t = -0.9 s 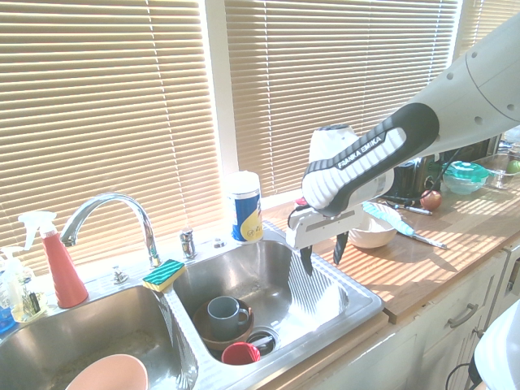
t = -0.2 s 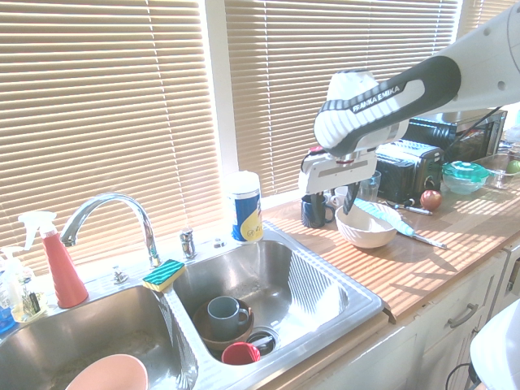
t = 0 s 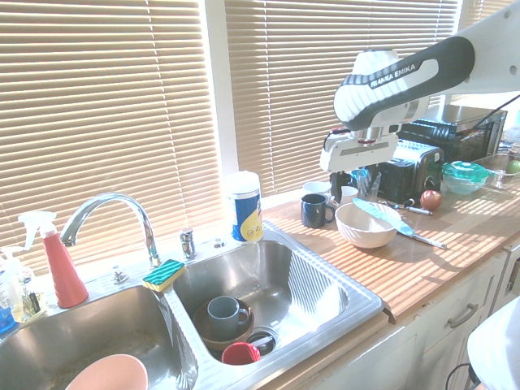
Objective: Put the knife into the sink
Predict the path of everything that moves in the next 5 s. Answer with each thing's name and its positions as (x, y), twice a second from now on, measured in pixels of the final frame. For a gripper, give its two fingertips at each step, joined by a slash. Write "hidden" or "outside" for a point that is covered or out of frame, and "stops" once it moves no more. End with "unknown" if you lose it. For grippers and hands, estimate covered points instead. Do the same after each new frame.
light blue knife: (383, 217) (383, 217) (383, 217) (383, 217) (383, 217) (381, 218) (377, 207) (332, 197) (295, 228) (284, 269) (279, 305)
robot gripper: (338, 202)/(366, 196) (368, 207)/(396, 200) (373, 220)/(397, 213) (374, 225)/(395, 218) (377, 225)/(393, 218) (379, 226)/(391, 220) (376, 216)/(383, 211) (333, 207)/(340, 202) (296, 239)/(305, 233) (284, 279)/(293, 273) (279, 314)/(288, 307)

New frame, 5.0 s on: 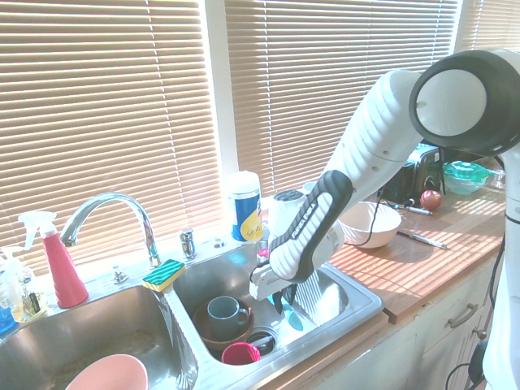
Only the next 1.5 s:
light blue knife: (279, 305) (278, 316) (276, 325) (274, 327)
robot gripper: (279, 314)/(288, 307) (282, 329)/(292, 323) (281, 340)/(292, 334) (277, 343)/(291, 336)

